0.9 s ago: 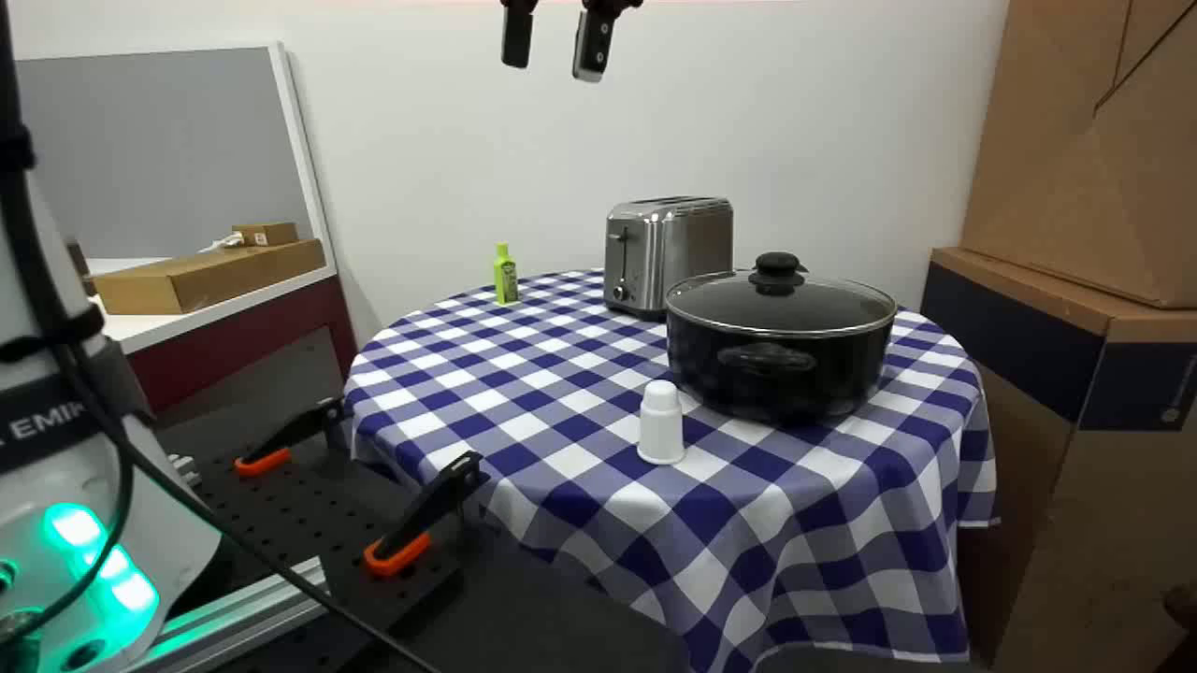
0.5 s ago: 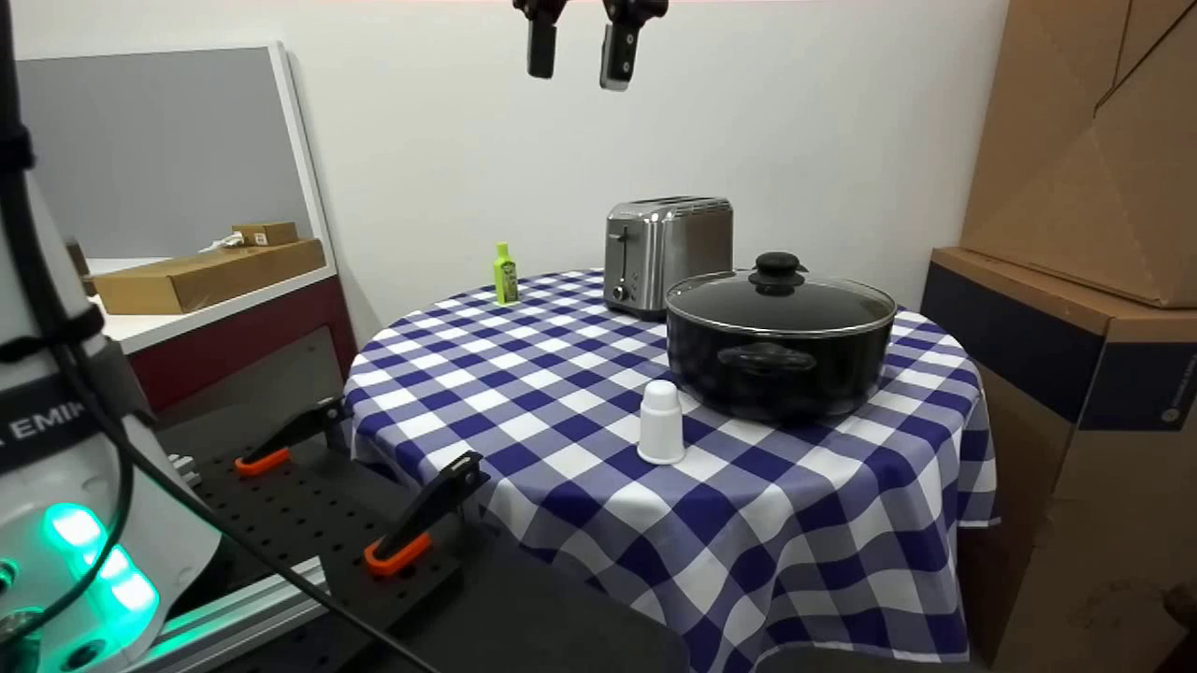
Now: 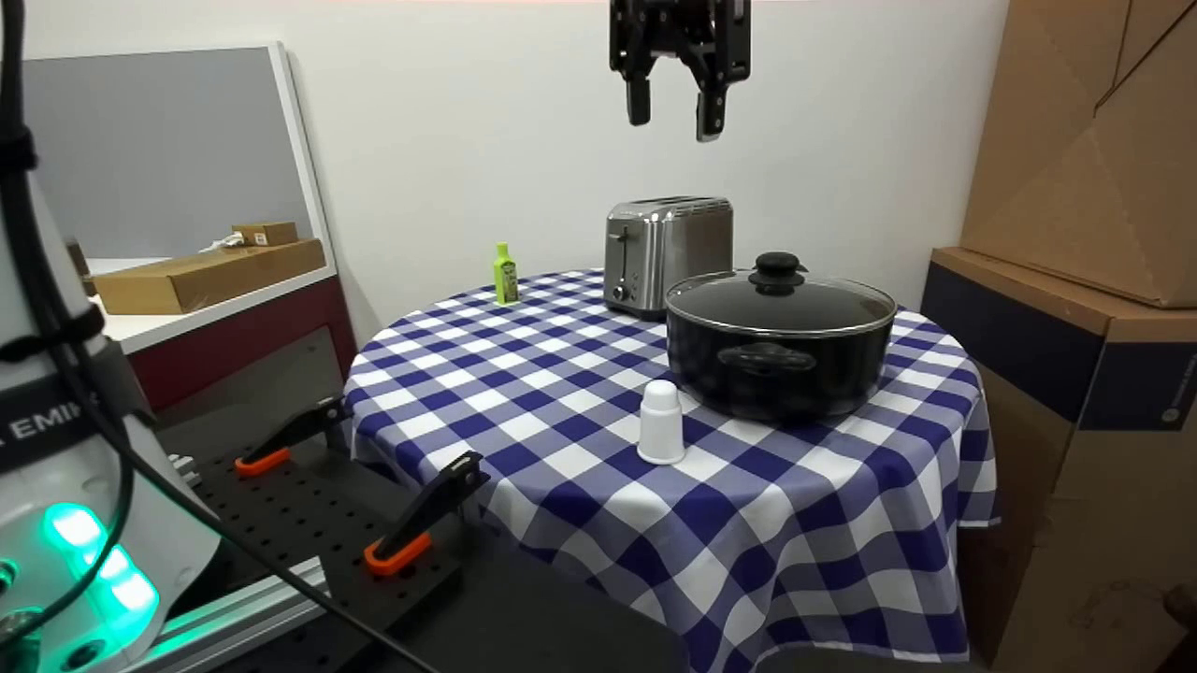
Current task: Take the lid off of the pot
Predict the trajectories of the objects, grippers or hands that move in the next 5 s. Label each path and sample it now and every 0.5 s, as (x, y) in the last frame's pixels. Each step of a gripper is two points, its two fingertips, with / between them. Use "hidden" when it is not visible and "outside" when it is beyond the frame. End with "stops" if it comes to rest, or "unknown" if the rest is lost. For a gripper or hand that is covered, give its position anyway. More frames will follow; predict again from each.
gripper: (710, 142)/(646, 129) (749, 196)/(688, 184) (786, 221)/(728, 211) (816, 248)/(758, 240) (818, 253)/(758, 247) (814, 271)/(757, 265) (804, 274)/(773, 270) (789, 264)/(777, 263) (786, 240)/(743, 238) (804, 259)/(744, 255) (777, 283)/(740, 278)

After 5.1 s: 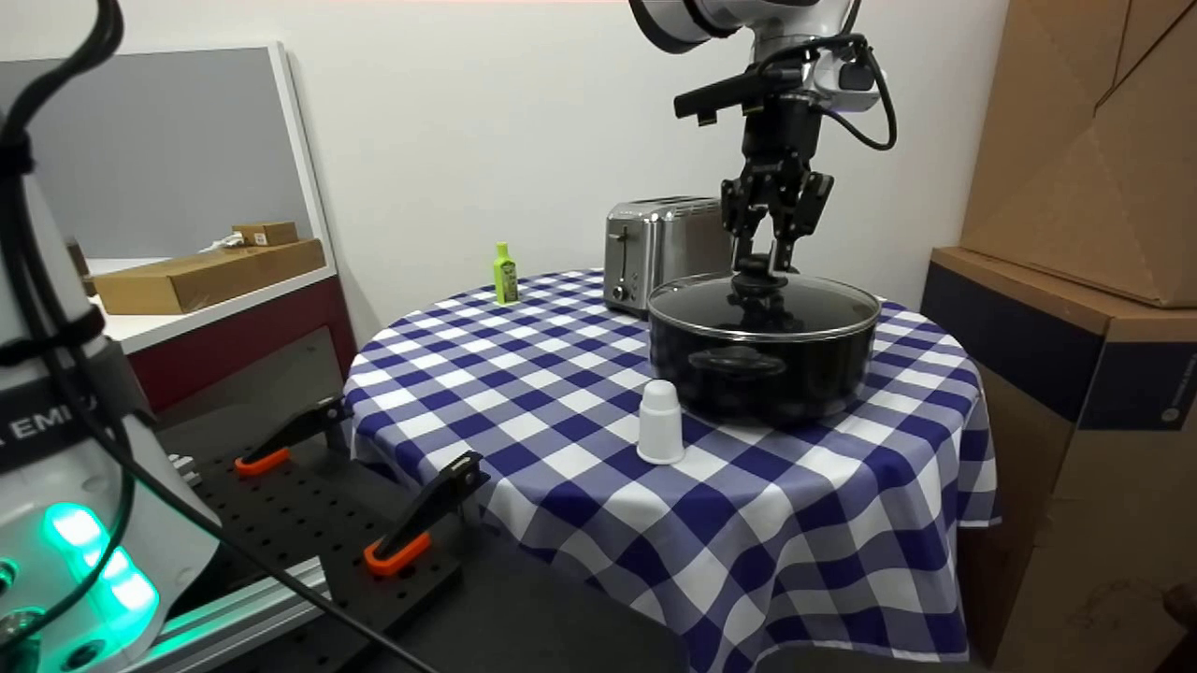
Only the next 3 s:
glass lid with black knob: (763, 303) (743, 285) (660, 264) (534, 251) (522, 296) (529, 329) (544, 352)
gripper: (777, 278)/(743, 274) (773, 270)/(742, 267) (687, 208)/(654, 205) (558, 222)/(526, 219) (532, 271)/(502, 269) (553, 321)/(523, 317) (571, 331)/(530, 326)

